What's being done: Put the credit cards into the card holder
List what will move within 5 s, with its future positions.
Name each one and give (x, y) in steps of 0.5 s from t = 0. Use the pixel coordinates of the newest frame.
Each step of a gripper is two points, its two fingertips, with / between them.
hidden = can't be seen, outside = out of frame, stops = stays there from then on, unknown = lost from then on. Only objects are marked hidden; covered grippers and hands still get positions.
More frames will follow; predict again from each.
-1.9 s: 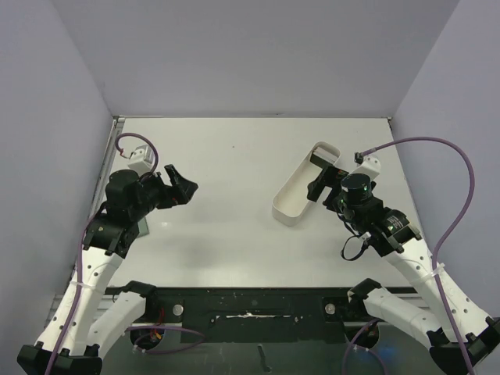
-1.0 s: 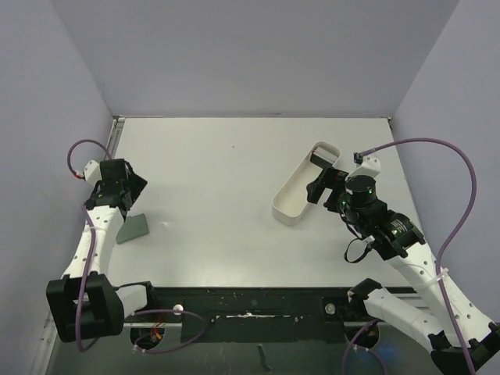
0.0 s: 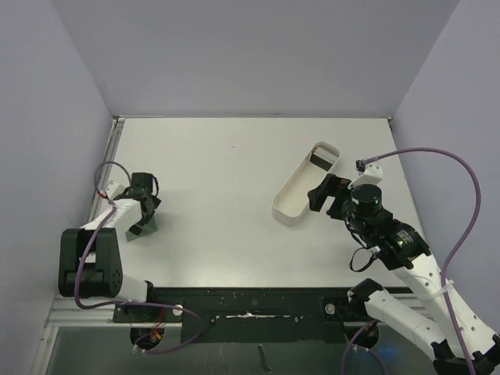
green card holder: (141, 227) (198, 217) (200, 216) (195, 216) (199, 215) (203, 215) (212, 219) (221, 227) (225, 229) (227, 230) (232, 230)
robot's left gripper: (139, 227)/(150, 210) (191, 216)/(209, 203) (196, 212)/(209, 203) (175, 225)/(180, 218) (182, 223)/(187, 217) (190, 217)/(190, 217) (201, 216)/(201, 216) (211, 222)/(211, 222) (215, 223)/(215, 223) (218, 223)/(218, 223) (213, 215)/(217, 211)
robot's right gripper: (310, 192)/(336, 199) (313, 194)/(339, 201) (311, 195)/(338, 203) (309, 197)/(336, 204) (307, 198)/(333, 205) (291, 203)/(317, 206) (258, 210)/(274, 208) (225, 231)/(239, 220) (231, 249)/(238, 229) (228, 242)/(231, 231) (238, 229)/(239, 227)

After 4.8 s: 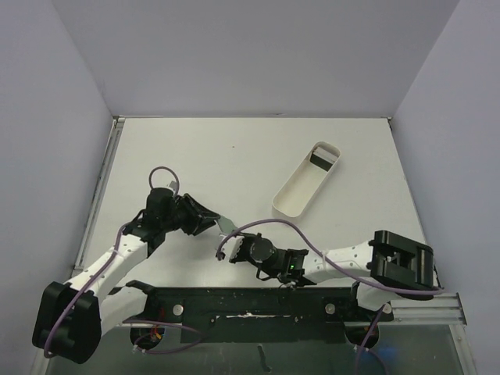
green card holder: (229, 230) (240, 228) (243, 232) (240, 234) (238, 225) (237, 214) (236, 216) (235, 218) (236, 218) (238, 230) (241, 239)
robot's left gripper: (215, 221)/(218, 216) (214, 205)/(219, 206) (231, 217)/(233, 229) (238, 233)/(238, 234) (236, 221)/(236, 221) (231, 209)/(231, 209) (231, 211)/(231, 211) (231, 212)/(231, 212) (230, 211)/(230, 211) (229, 230)/(230, 229) (227, 234)/(235, 229)
robot's right gripper: (232, 233)/(232, 232) (255, 218)/(256, 217) (249, 235)/(250, 234) (246, 237)/(246, 236) (254, 214)/(266, 203) (252, 207)/(265, 206) (236, 217)/(249, 215) (240, 216)/(242, 216) (249, 217)/(249, 217) (254, 231)/(254, 231) (253, 235)/(253, 235)

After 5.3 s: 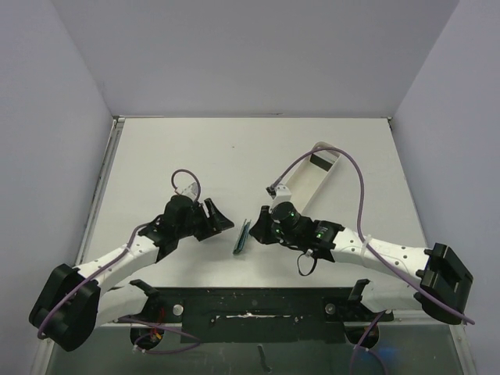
green card holder: (242, 237) (239, 239) (248, 241) (254, 244) (258, 245) (260, 245) (260, 242) (256, 243) (255, 244) stops
robot's left gripper: (222, 229)/(232, 224) (223, 234)/(233, 229) (222, 240)/(231, 236) (228, 239)/(236, 234) (236, 239)/(240, 236) (244, 239)/(245, 239) (242, 233)/(242, 233) (238, 237)/(238, 237) stops
robot's right gripper: (251, 232)/(251, 232) (247, 229)/(247, 229) (276, 248)/(276, 248) (287, 254)/(287, 254) (290, 257)/(290, 257) (290, 258)/(290, 258) (280, 240)/(289, 241) (251, 239)/(266, 240) (239, 241)/(256, 241) stops

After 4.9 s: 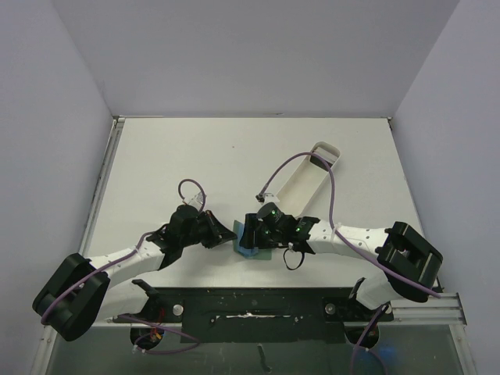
robot's right gripper: (241, 243)/(254, 243) (245, 242)/(263, 241) (244, 239)/(263, 237) (242, 237)/(259, 236) (248, 237)/(253, 237) (255, 238)/(259, 237) (256, 236)/(266, 236) (259, 244)/(266, 243) (267, 200)/(278, 198) (314, 168)/(326, 165) (318, 162)/(329, 155)

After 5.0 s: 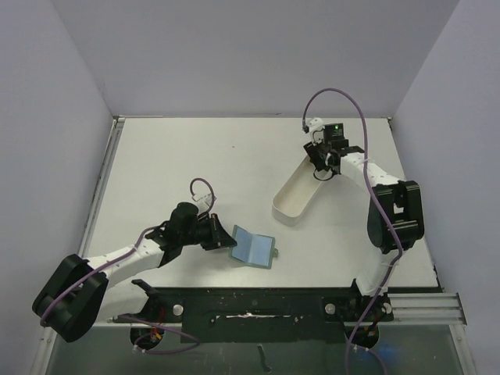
green card holder: (253, 248) (253, 248) (253, 248) (253, 248) (253, 248) (253, 248) (253, 244) (252, 240) (250, 239) (248, 240) (246, 241)
black credit card: hidden hidden hidden hidden hidden hidden (324, 161) (311, 161) (270, 200) (257, 216) (251, 220)
robot's left gripper: (236, 243)/(236, 243) (236, 243)/(236, 243) (236, 243)/(236, 243) (235, 243)/(235, 243) (235, 243)/(235, 243) (235, 243)/(235, 243) (235, 241)/(235, 241) (235, 237)/(235, 237) (229, 237)/(232, 236) (223, 229)/(229, 227) (228, 219)/(234, 216)
robot's right gripper: (318, 161)/(329, 155) (318, 160)/(327, 153) (320, 159)/(327, 151) (324, 157)/(328, 154) (327, 155)/(327, 154) (327, 157)/(327, 157) (330, 154)/(330, 154) (315, 152)/(315, 152) (272, 200)/(272, 200) (262, 216)/(262, 216) (256, 220)/(256, 220)

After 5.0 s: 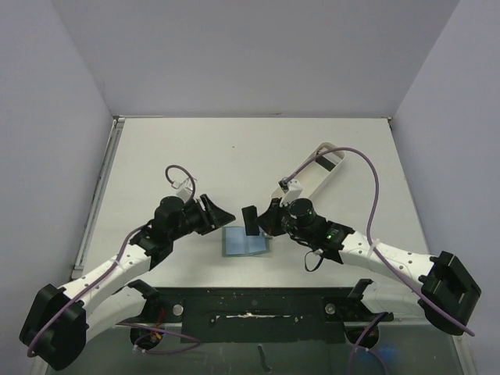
black credit card: (251, 220) (245, 223) (242, 225) (241, 223) (241, 222) (241, 223) (242, 225) (243, 228) (244, 230) (245, 232) (245, 235)
robot's left gripper: (228, 219)/(233, 217) (232, 222)/(238, 219) (234, 216)/(234, 216) (234, 213)/(234, 213) (237, 219)/(239, 217) (239, 221)/(239, 221) (239, 223)/(239, 223) (242, 228)/(242, 228) (242, 231)/(242, 231) stops
robot's right gripper: (256, 220)/(256, 220) (252, 223)/(252, 223) (250, 225)/(250, 225) (248, 225)/(248, 225) (248, 223)/(248, 223) (248, 223)/(251, 223) (244, 221)/(249, 220) (250, 216)/(252, 215) (250, 215)/(252, 214) (254, 214)/(254, 214) (266, 209)/(266, 209)

